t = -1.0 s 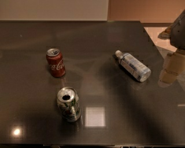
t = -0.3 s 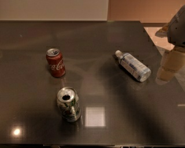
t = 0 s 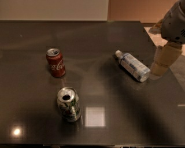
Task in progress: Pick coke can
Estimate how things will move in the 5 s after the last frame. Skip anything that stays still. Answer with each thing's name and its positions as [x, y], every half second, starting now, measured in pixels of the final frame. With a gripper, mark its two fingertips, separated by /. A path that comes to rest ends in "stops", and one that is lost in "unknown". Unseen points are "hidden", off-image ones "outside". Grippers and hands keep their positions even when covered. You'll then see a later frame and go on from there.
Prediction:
red Coca-Cola can: [56, 63] [56, 63] [56, 63] [56, 63] [56, 63] [56, 63] [56, 63] [56, 63] [56, 62] [57, 60] [62, 54]
robot gripper: [153, 78]/[149, 32] [128, 68]/[127, 27] [104, 63]/[104, 25] [84, 65]/[84, 28] [64, 68]/[66, 33] [54, 70]/[57, 37] [49, 71]/[53, 39] [50, 71]/[54, 43] [51, 66]/[53, 51] [52, 63]/[54, 49] [58, 57]/[60, 42]

